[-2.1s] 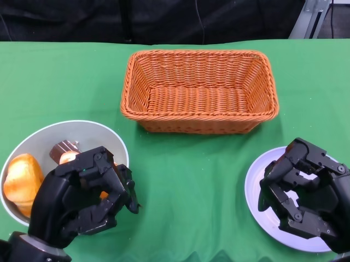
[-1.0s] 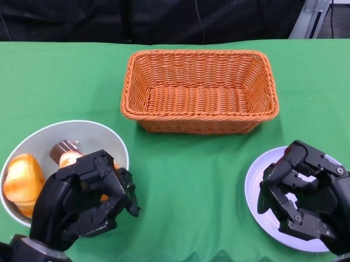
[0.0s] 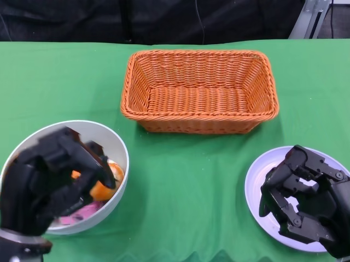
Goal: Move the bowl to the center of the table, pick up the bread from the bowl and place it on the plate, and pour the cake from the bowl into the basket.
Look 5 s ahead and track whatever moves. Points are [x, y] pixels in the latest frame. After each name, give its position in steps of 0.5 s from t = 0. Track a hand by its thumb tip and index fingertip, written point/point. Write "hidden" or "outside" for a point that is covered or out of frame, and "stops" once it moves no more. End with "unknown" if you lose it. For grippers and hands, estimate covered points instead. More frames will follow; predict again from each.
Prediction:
grey bowl: [65, 177] [65, 177] [65, 177] [65, 177] [65, 177] [65, 177] [68, 177] [81, 179] [104, 183] [128, 188] [142, 190]
round striped bread: [91, 176] [91, 176] [91, 176] [91, 176] [91, 176] [92, 176] [95, 177] [107, 179] [130, 183] [152, 187] [166, 190]
golden oblong bread: hidden [27, 186] [27, 186] [27, 186] [27, 186] [28, 186] [33, 186] [46, 187] [67, 191] [89, 194] [103, 196]
chocolate cake slice: hidden [67, 157] [67, 157] [67, 157] [67, 157] [68, 157] [72, 157] [84, 158] [105, 162] [126, 165] [138, 167]
yellow cake slice: hidden [57, 188] [57, 188] [57, 188] [57, 188] [58, 188] [61, 188] [73, 189] [95, 193] [118, 197] [131, 199]
pink striped cake slice: hidden [79, 189] [79, 189] [79, 189] [79, 189] [80, 189] [83, 190] [95, 192] [118, 197] [140, 201] [153, 203]
pink pencil sharpener: [79, 213] [79, 213] [79, 213] [79, 213] [79, 213] [79, 213] [82, 213] [94, 215] [115, 220] [137, 224] [151, 226]
left robot hand: [98, 170]/[112, 186] [57, 132]/[55, 106] [42, 127]/[25, 72] [29, 134]/[7, 78] [29, 151]/[5, 99] [39, 162]/[17, 112] [48, 162]/[28, 115] [62, 161]/[40, 114] [84, 160]/[56, 115] [105, 160]/[72, 117] [117, 159]/[84, 118]
right robot hand: [263, 189]/[262, 215] [263, 189]/[262, 216] [263, 191]/[262, 219] [263, 193]/[261, 221] [263, 195]/[261, 223] [263, 197]/[261, 226] stops

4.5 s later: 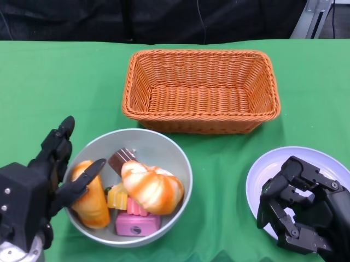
grey bowl: [128, 188] [142, 190] [157, 192] [170, 194] [178, 195] [184, 196] stops
round striped bread: [152, 187] [166, 190] [179, 192] [192, 195] [200, 197] [207, 198] stops
golden oblong bread: [89, 194] [103, 196] [116, 198] [128, 200] [136, 200] [142, 201] stops
chocolate cake slice: [126, 165] [138, 167] [151, 169] [163, 171] [171, 172] [178, 173] stops
yellow cake slice: [118, 197] [131, 199] [144, 200] [156, 202] [165, 203] [171, 204] stops
pink striped cake slice: [140, 201] [153, 203] [167, 205] [179, 207] [187, 208] [194, 209] stops
pink pencil sharpener: [137, 224] [151, 226] [164, 229] [176, 231] [183, 232] [189, 234] stops
left robot hand: [105, 160]/[72, 117] [117, 159]/[84, 118] [129, 157]/[95, 120] [139, 156]/[107, 120] [144, 155]/[115, 118] [144, 154]/[117, 115] [118, 154]/[97, 113] [90, 165]/[85, 128] [87, 171]/[85, 149] [84, 178]/[84, 171] [86, 180]/[87, 178]
right robot hand: [261, 199]/[260, 227] [261, 200]/[260, 227] [261, 200]/[260, 227] [261, 200]/[260, 228] [261, 201]/[260, 228] [261, 201]/[260, 228] [260, 202]/[259, 228] [261, 200]/[260, 226] [270, 192]/[267, 215] [279, 183]/[274, 205] [254, 185]/[246, 172]

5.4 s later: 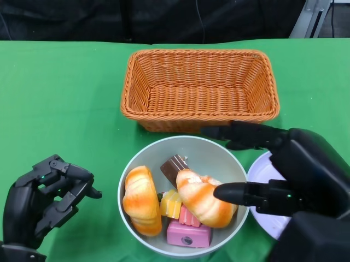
round striped bread: [207, 198] [207, 198] [207, 198] [207, 198] [207, 198] [207, 198] [205, 198] [203, 198] [201, 197] [200, 195] [191, 187]
left robot hand: [91, 181]/[92, 177] [93, 180]/[94, 176] [95, 181]/[97, 176] [99, 178]/[101, 174] [104, 173]/[105, 170] [108, 172]/[109, 169] [111, 175]/[112, 172] [112, 178]/[113, 174] [113, 179]/[114, 176] [113, 181]/[114, 179] [113, 183]/[114, 180]
right robot hand: [214, 192]/[201, 130] [209, 205]/[189, 141] [205, 212]/[180, 152] [207, 219]/[182, 164] [211, 228]/[188, 176] [212, 233]/[189, 180] [208, 235]/[185, 177] [203, 232]/[180, 178] [199, 227]/[177, 180] [197, 223]/[176, 181] [187, 212]/[167, 173]

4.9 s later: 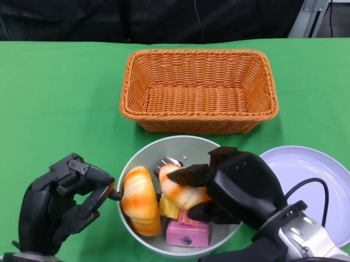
round striped bread: [191, 188] [189, 177] [197, 156] [233, 138] [269, 152] [301, 176] [321, 191] [315, 191] [308, 191] [290, 192] [282, 193]
lavender plate: [305, 199] [305, 199] [305, 199] [305, 199] [305, 199] [305, 199] [305, 199] [305, 199] [304, 198] [299, 193] [296, 191]
left robot hand: [113, 183]/[114, 180] [114, 183]/[115, 180] [112, 182]/[113, 179] [110, 180]/[111, 177] [109, 176]/[111, 173] [108, 171]/[110, 168] [108, 168]/[110, 164] stops
right robot hand: [188, 214]/[167, 175] [187, 203]/[168, 162] [195, 185]/[178, 141] [231, 170]/[218, 125] [266, 181]/[255, 138] [297, 201]/[288, 161] [316, 215]/[308, 176] [311, 214]/[303, 175] [307, 213]/[299, 174] [308, 211]/[299, 170] [302, 202]/[293, 159]

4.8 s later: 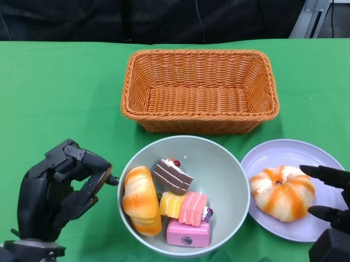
left robot hand: [110, 169]/[112, 165] [110, 166]/[112, 163] [112, 156]/[114, 153] [114, 157]/[117, 152] [116, 154]/[119, 148] [115, 153]/[118, 148] [114, 151]/[116, 145] [112, 148]/[115, 141] [111, 148]/[113, 142] stops
right robot hand: [308, 210]/[300, 168] [289, 188]/[278, 141] [235, 204]/[208, 153] [195, 226]/[154, 187] [192, 229]/[149, 198] [182, 220]/[140, 193] [174, 223]/[131, 198] [165, 227]/[122, 202] [160, 233]/[116, 212] [158, 230]/[117, 209] [159, 227]/[120, 204]

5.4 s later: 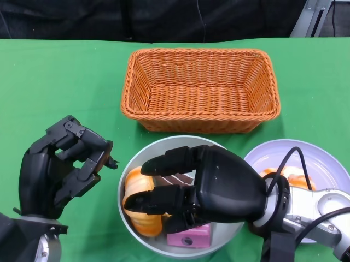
grey bowl: [184, 196] [184, 196] [184, 196] [184, 196] [183, 196] [183, 197] [180, 200] [178, 203] [176, 203] [172, 203] [171, 202]
golden oblong bread: [142, 201] [142, 201] [142, 201] [142, 201] [141, 201] [140, 200] [138, 198] [137, 197] [137, 198] [135, 199] [134, 201]
yellow cake slice: [171, 204] hidden hidden hidden hidden [171, 206] [169, 207] [167, 208] [165, 207] stops
pink striped cake slice: hidden hidden hidden [194, 209] hidden hidden hidden [184, 218] [183, 219] hidden [177, 219]
pink pencil sharpener: [189, 234] [189, 234] [189, 234] [189, 234] [189, 234] [187, 234] [181, 238] [176, 241] [174, 242] stops
left robot hand: [109, 148]/[112, 143] [108, 150]/[111, 145] [106, 152]/[109, 146] [103, 153]/[107, 147] [103, 153]/[107, 147] [101, 153]/[105, 147] [95, 152]/[99, 145] [90, 151]/[94, 144] [91, 153]/[95, 146] stops
right robot hand: [165, 227]/[124, 204] [166, 230]/[126, 208] [168, 234]/[129, 212] [171, 233]/[133, 212] [170, 232]/[131, 209] [170, 231]/[129, 206] [172, 235]/[125, 204] [174, 238]/[121, 203] [171, 241]/[118, 206] [162, 243]/[114, 208] [158, 236]/[118, 213]

